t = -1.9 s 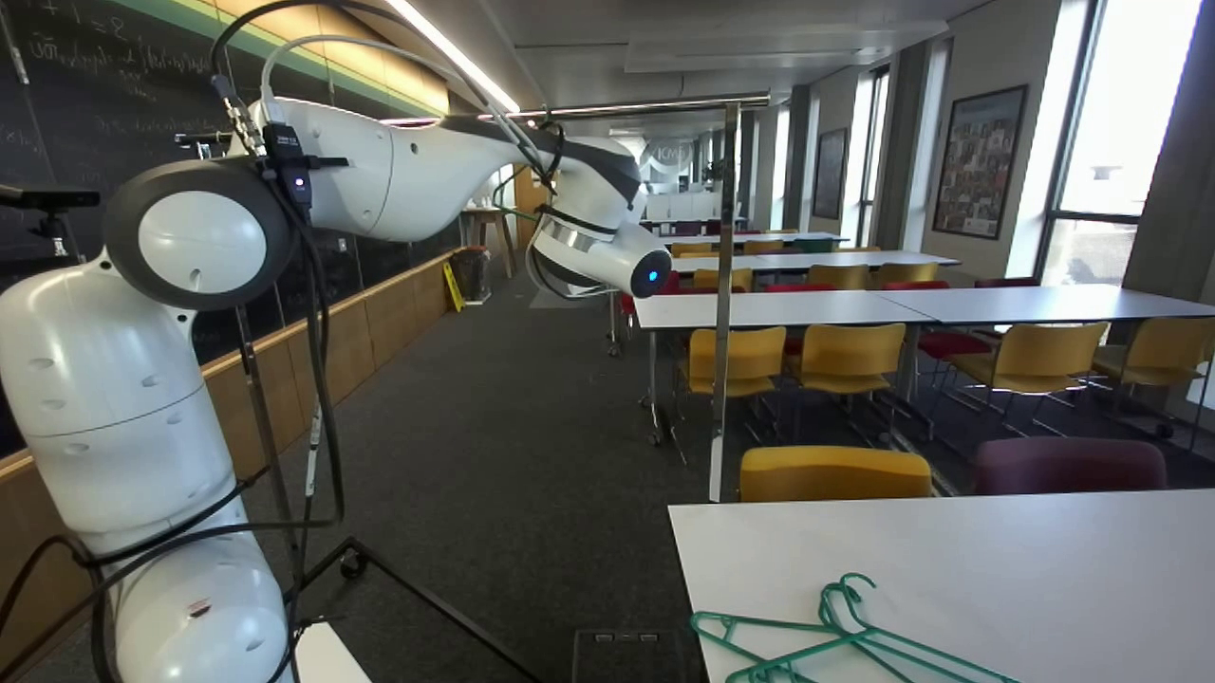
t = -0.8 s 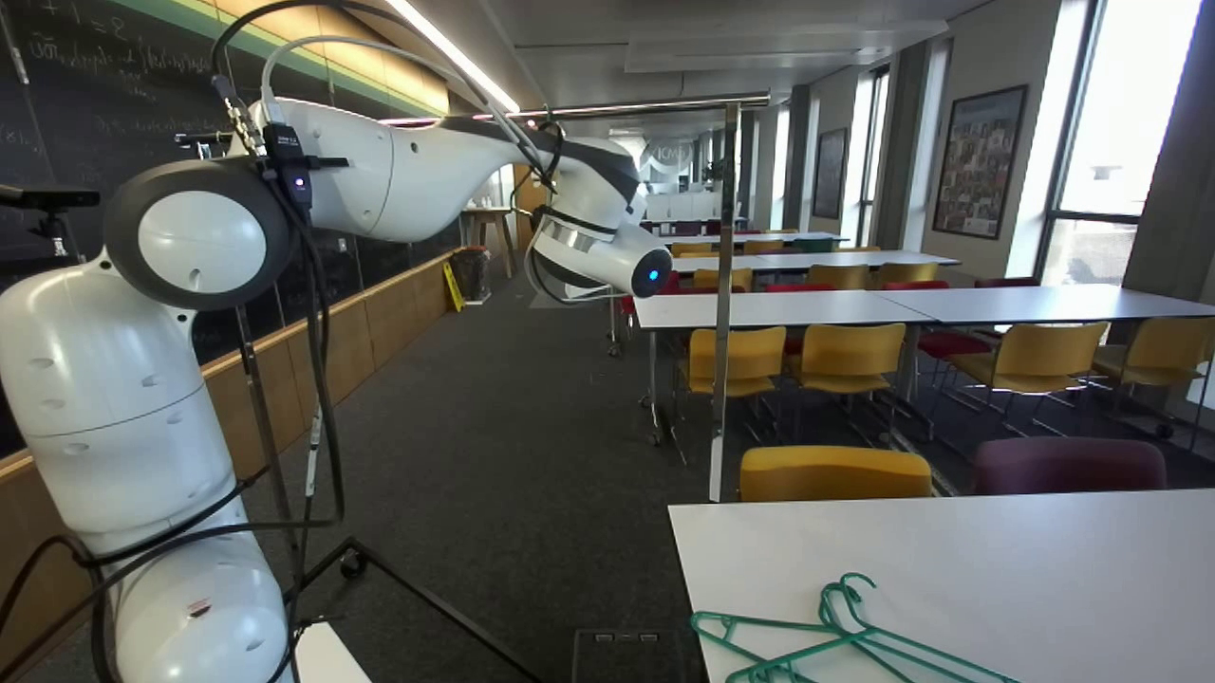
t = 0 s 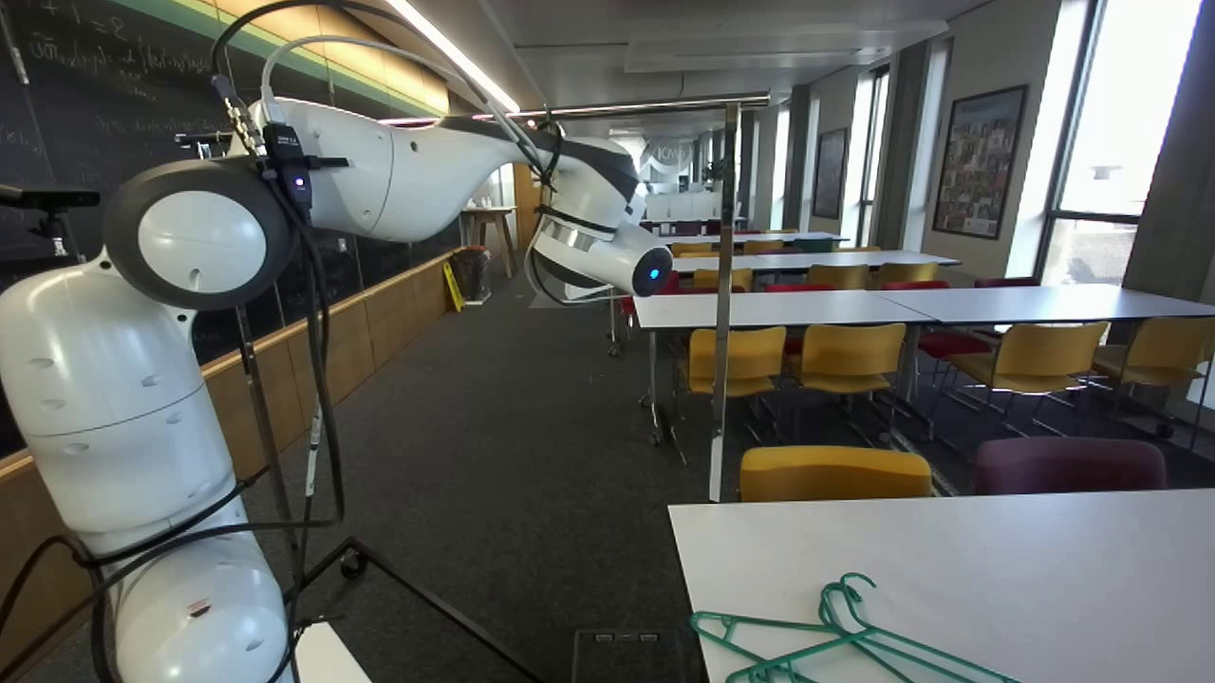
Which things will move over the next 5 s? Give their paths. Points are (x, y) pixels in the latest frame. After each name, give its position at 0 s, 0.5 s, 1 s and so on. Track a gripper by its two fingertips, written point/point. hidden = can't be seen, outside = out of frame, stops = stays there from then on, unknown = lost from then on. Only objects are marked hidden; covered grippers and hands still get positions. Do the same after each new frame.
green plastic hanger: hidden hidden hidden hidden hidden hidden hidden hidden (558, 237) (574, 356) (634, 457)
gripper: (567, 210)/(546, 215) (556, 212)/(555, 213) (556, 213)/(555, 213) (565, 213)/(548, 217) (559, 216)/(556, 217) (559, 216)/(556, 217) (545, 185)/(542, 186) (551, 157)/(548, 158) (592, 207)/(588, 209) (603, 307)/(600, 307) (648, 375)/(644, 376)

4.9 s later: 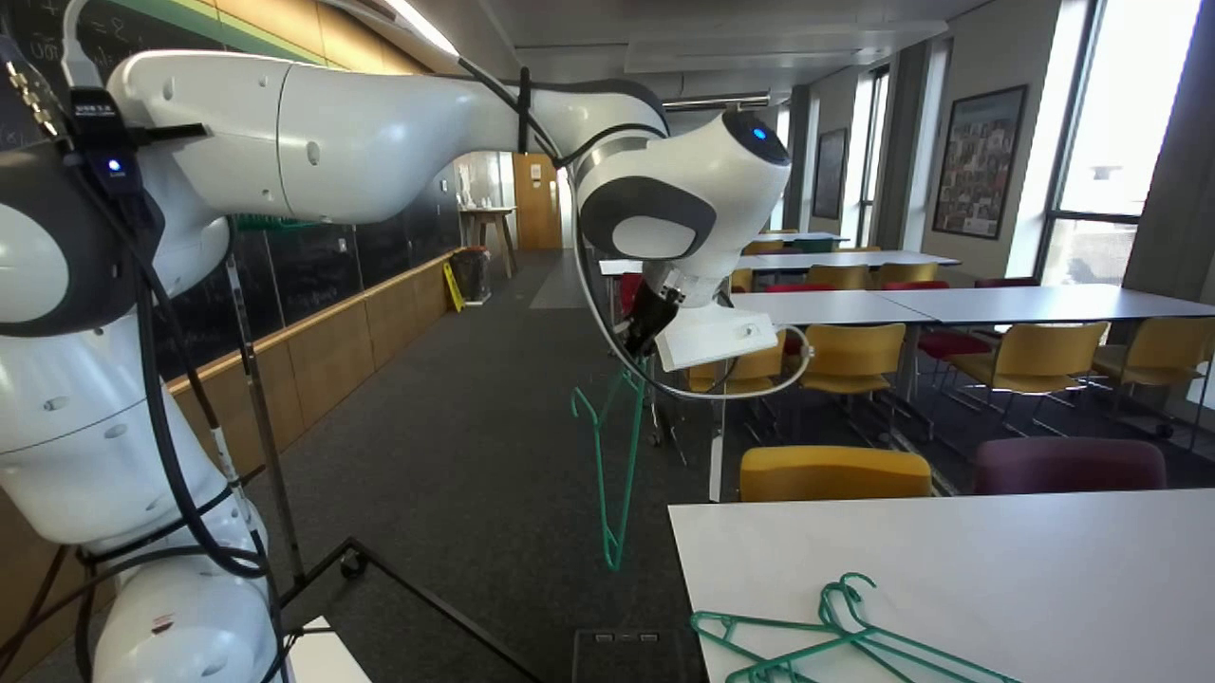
green plastic hanger: (615, 453) (754, 478) (869, 494) (948, 496) (1027, 498) (1052, 503) (957, 501) (879, 525) (869, 549) (869, 562) (852, 571)
gripper: (636, 370)/(632, 370) (747, 378)/(743, 380) (795, 367)/(791, 369) (839, 352)/(836, 355) (924, 378)/(923, 382) (952, 410)/(950, 414) (872, 380)/(871, 383) (804, 444)/(801, 446) (801, 481)/(798, 484) (798, 481)/(795, 484) (808, 484)/(787, 504)

